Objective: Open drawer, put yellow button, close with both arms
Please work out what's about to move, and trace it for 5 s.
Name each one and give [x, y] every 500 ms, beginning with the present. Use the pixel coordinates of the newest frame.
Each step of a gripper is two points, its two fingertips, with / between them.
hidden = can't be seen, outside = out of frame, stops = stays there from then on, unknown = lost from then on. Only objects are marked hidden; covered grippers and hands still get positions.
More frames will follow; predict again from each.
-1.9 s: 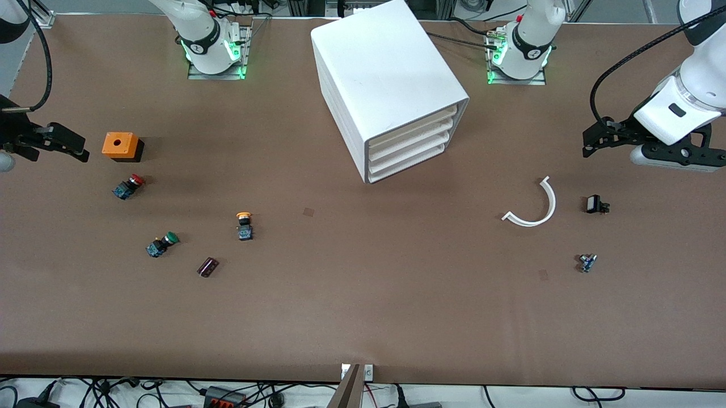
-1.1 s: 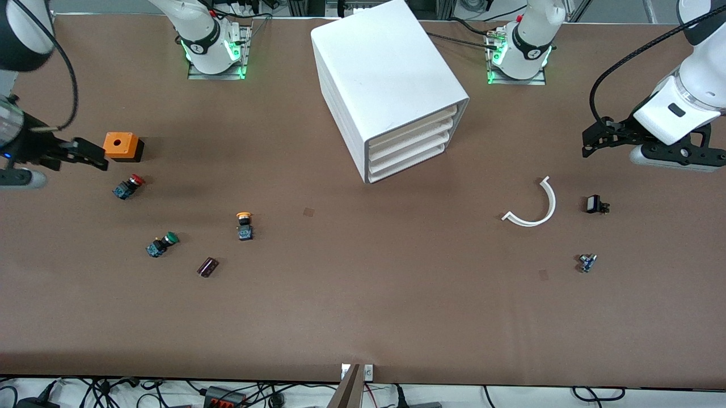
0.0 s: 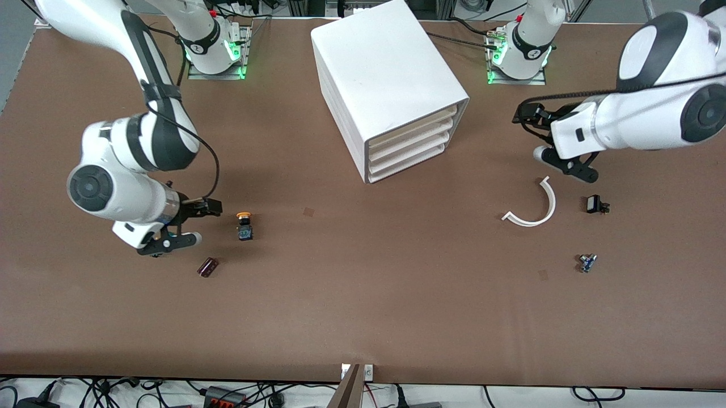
yellow push button: [245, 226] [245, 226] [245, 226] [245, 226] [245, 226] [236, 229] [235, 228] [265, 224] [322, 206] [366, 188] [406, 170]
white cabinet drawer: [394, 86] [394, 86] [394, 86] [394, 86] [394, 86] [394, 86] [399, 100] [408, 121] [417, 134] stops
robot's left gripper: [514, 119]/[546, 135] [472, 134]/[489, 153] [449, 137]/[454, 155] [437, 125]/[439, 139] [430, 118]/[430, 128] [427, 119]/[426, 122] [430, 130]/[429, 133] [445, 162]/[445, 165] [463, 172]/[465, 182] [498, 175]/[515, 185] [528, 174]/[563, 178]
robot's right gripper: [183, 220]/[216, 213] [211, 229]/[242, 222] [221, 230]/[250, 223] [230, 231]/[254, 225] [238, 232]/[251, 229] [229, 238]/[243, 234] [225, 238]/[241, 232] [257, 227]/[274, 219] [316, 211]/[333, 202] [368, 191]/[384, 181] [406, 173]/[421, 164]

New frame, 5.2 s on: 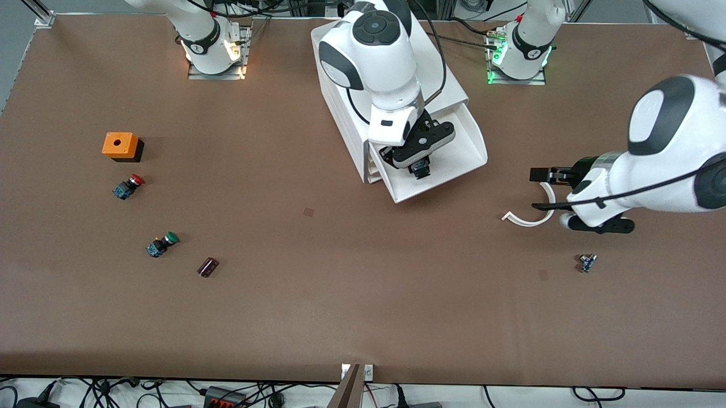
yellow push button: [419, 164] [427, 157] [425, 158] [424, 159] [423, 160] [423, 160] [423, 160] [418, 150] [409, 135] [403, 124] hidden
white cabinet drawer: [419, 136] [419, 136] [419, 136] [419, 136] [419, 136] [419, 136] [419, 136] [413, 126] [404, 111] [396, 93] [394, 86]
robot's left gripper: [532, 175]/[569, 178] [555, 189]/[595, 190] [553, 191]/[592, 192] [552, 191]/[591, 192] [543, 201]/[582, 199] [480, 212]/[514, 203] [440, 201]/[470, 191] [431, 187]/[461, 178] [415, 167]/[445, 158] [404, 149]/[435, 140] [400, 143]/[431, 135]
robot's right gripper: [410, 171]/[425, 163] [419, 162]/[432, 154] [415, 164]/[428, 156] [411, 166]/[438, 152] [377, 173]/[415, 160] [270, 224]/[311, 223] [201, 231]/[241, 234] [131, 229]/[172, 234] [68, 206]/[111, 214] [5, 171]/[51, 175] [15, 161]/[62, 164]

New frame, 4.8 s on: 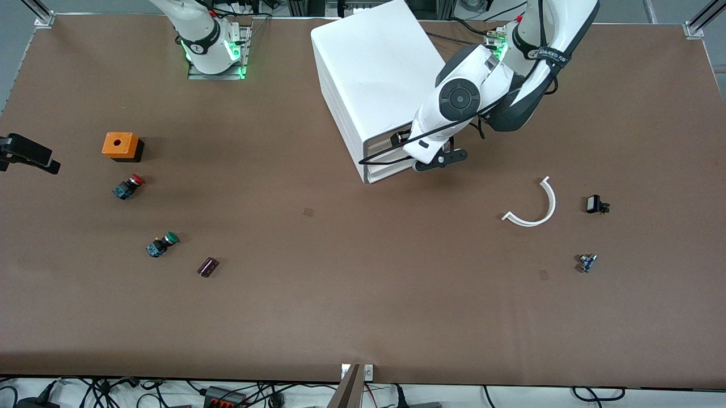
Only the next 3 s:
robot's left gripper: [400, 143]/[431, 135] [414, 155]/[446, 147] [483, 183]/[522, 181] [553, 173]/[599, 178] [593, 152]/[639, 161] [585, 159]/[631, 165] [588, 157]/[634, 162]
robot's right gripper: [9, 166]/[57, 169] [24, 150]/[70, 152] stops

